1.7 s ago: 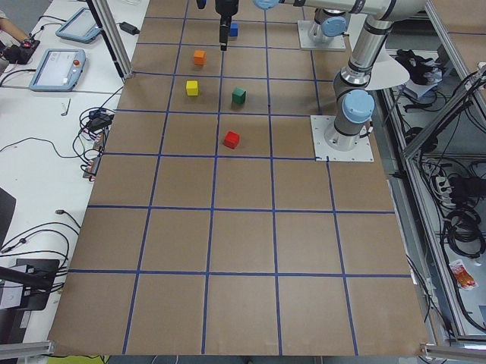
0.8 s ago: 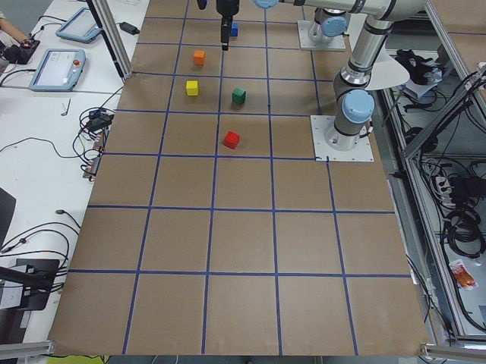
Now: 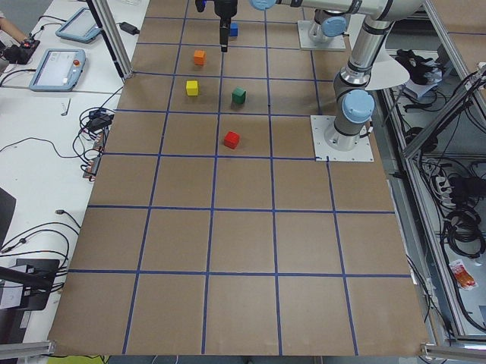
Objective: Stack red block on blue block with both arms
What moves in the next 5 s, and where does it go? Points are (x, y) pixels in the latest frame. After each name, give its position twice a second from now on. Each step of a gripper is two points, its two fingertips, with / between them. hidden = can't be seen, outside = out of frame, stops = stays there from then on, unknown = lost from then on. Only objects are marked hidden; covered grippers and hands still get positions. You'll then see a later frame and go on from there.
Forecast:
red block: (232, 140) (232, 140) (232, 140) (232, 140) (232, 140) (232, 140) (232, 140) (229, 127) (224, 107) (219, 86) (218, 80)
robot's left gripper: (225, 52)/(227, 37) (226, 56)/(228, 41) (226, 76)/(231, 61) (230, 109)/(236, 92) (234, 136)/(242, 121) (233, 144)/(241, 130) (229, 146)/(238, 132) (229, 145)/(235, 135) (227, 131)/(232, 122) (220, 93)/(223, 84) (218, 75)/(219, 67)

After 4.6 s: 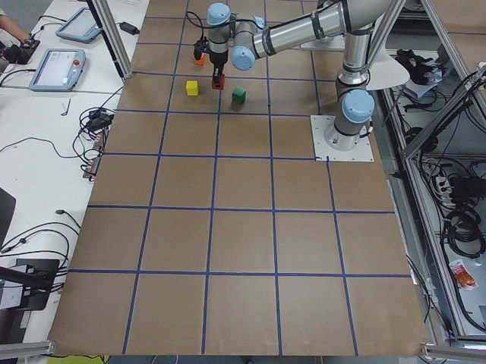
red block: (218, 82) (218, 80) (218, 77) (219, 75) (219, 75) (219, 75) (219, 75) (219, 75) (219, 75) (219, 75) (217, 71)
robot's left gripper: (219, 87)/(221, 78) (219, 75)/(220, 67) (221, 77)/(221, 70) (219, 76)/(220, 66) (212, 74)/(214, 60) (210, 76)/(214, 61) (224, 64)/(228, 50) (227, 60)/(231, 45) (219, 56)/(223, 40) stops
robot's right gripper: outside (234, 0)/outside (234, 1)/outside (235, 1)/outside (236, 4)/outside (230, 18)/(231, 7) (221, 47)/(222, 37) (220, 62)/(222, 52) (221, 71)/(223, 60) (222, 77)/(224, 67) (222, 77)/(223, 69)

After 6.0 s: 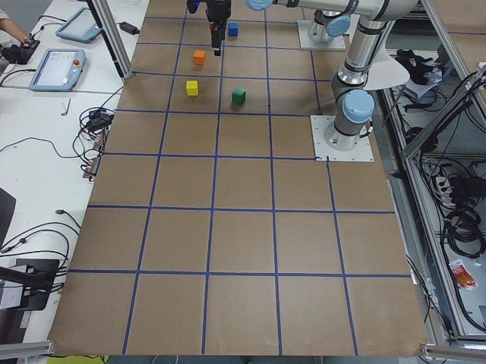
red block: (215, 28) (224, 17) (230, 11) (231, 14) (233, 17) stops
robot's right gripper: (219, 30)/(220, 24) (228, 10)/(229, 4) (234, 12)/(234, 7) (237, 17)/(237, 12) (238, 19)/(238, 14) (237, 20)/(236, 15) (237, 20)/(236, 15) (238, 22)/(238, 15) (235, 12)/(235, 3) (232, 1)/outside outside

